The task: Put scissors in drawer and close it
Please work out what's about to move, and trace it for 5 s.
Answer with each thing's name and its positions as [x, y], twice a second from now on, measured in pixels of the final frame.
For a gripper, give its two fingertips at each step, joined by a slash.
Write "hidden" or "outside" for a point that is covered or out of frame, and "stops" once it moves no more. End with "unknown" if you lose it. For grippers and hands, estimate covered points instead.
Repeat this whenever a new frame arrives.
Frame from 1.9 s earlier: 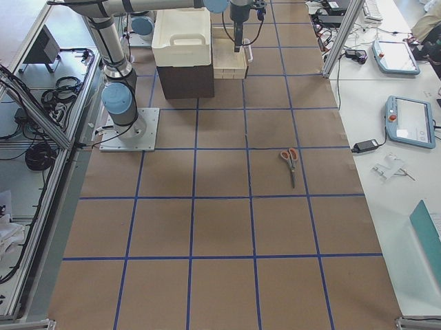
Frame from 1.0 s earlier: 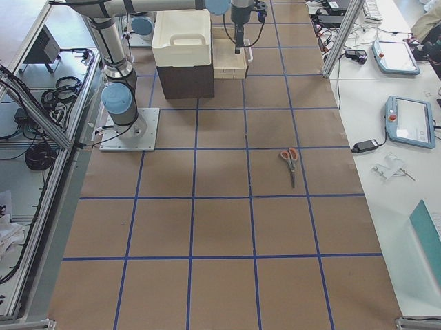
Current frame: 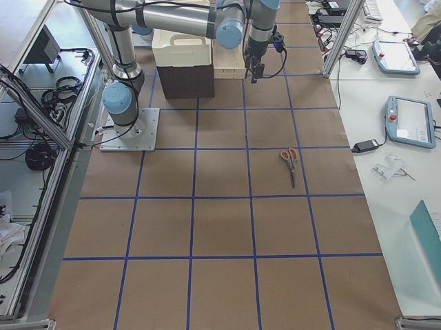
orange-handled scissors: [291, 164] [291, 164] [291, 164] [291, 164] [291, 164] [290, 164] [290, 165] [289, 165] [288, 161] [285, 146] [273, 118]
robot's right gripper: [247, 68]/[253, 82] [259, 100]/[271, 113] [273, 129]/[290, 137] [283, 148]/[303, 150] [286, 161]/[306, 161] [279, 164]/[298, 164] [279, 165]/[296, 165] [284, 167]/[292, 167] [285, 165]/[292, 165] [282, 148]/[289, 148] [264, 110]/[272, 110]

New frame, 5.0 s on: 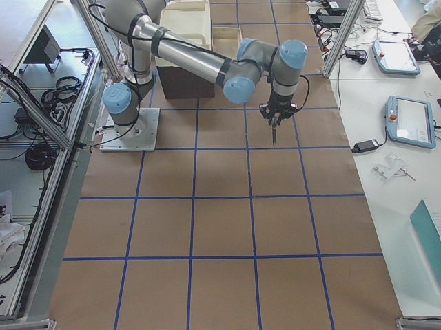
orange-handled scissors: [275, 123] [255, 71] [246, 48] [241, 41] [237, 44] [234, 47] [232, 48] [230, 49] stops
robot's right gripper: [266, 115]/[274, 115] [250, 74]/[258, 73] [240, 46]/[247, 45] [233, 37]/[239, 36] [229, 43]/[235, 43] [229, 48]/[235, 47] [228, 47]/[233, 47] [225, 48]/[236, 47] [228, 40]/[245, 38] [240, 36]/[259, 37] [245, 39]/[261, 44]

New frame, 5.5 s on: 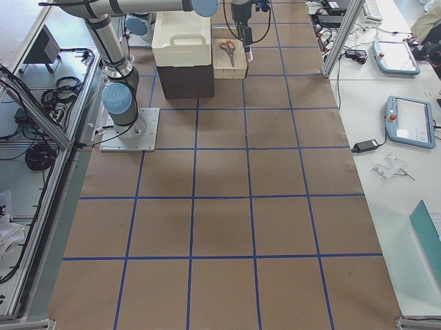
orange-handled scissors: [229, 51] [229, 51] [229, 51] [229, 51] [228, 51] [226, 51] [221, 51] [217, 51] hidden hidden hidden
wooden drawer with white handle: [229, 53] [229, 53] [229, 53] [229, 53] [228, 53] [226, 53] [221, 53] [217, 53] [213, 53] [208, 53] [204, 53]
robot's left gripper: [254, 3]/[256, 12] [258, 22]/[261, 31] [256, 36]/[259, 46] [252, 42]/[256, 52] [247, 41]/[251, 52] [243, 39]/[247, 50] [239, 37]/[242, 48] [234, 35]/[237, 46] [230, 33]/[232, 45] [226, 34]/[229, 46] [223, 34]/[225, 46]
robot's right gripper: [241, 39]/[247, 51] [237, 33]/[238, 47] [235, 30]/[234, 44] [229, 30]/[229, 44] [228, 32]/[229, 46] [227, 36]/[228, 48] [227, 36]/[228, 49] [227, 36]/[228, 49] [227, 36]/[228, 49] [232, 30]/[231, 44] [234, 30]/[232, 44]

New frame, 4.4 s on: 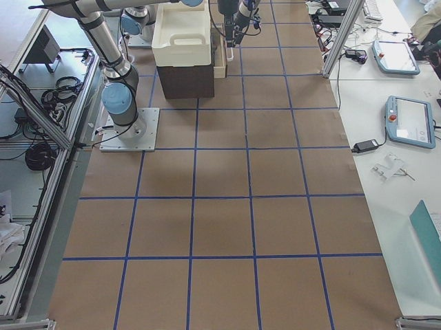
wooden drawer with white handle: [209, 53] [204, 53] [202, 53] stops
robot's left gripper: [227, 34]/[230, 46] [223, 34]/[226, 46] [220, 35]/[222, 47] [218, 35]/[220, 47] [217, 34]/[219, 47] [217, 34]/[219, 47] [228, 28]/[231, 40] [247, 9]/[249, 18] outside outside outside
robot's right gripper: [231, 31]/[230, 45] [233, 30]/[231, 44] [243, 33]/[241, 47] [248, 33]/[246, 46] [247, 31]/[246, 45] [246, 32]/[245, 46] stops

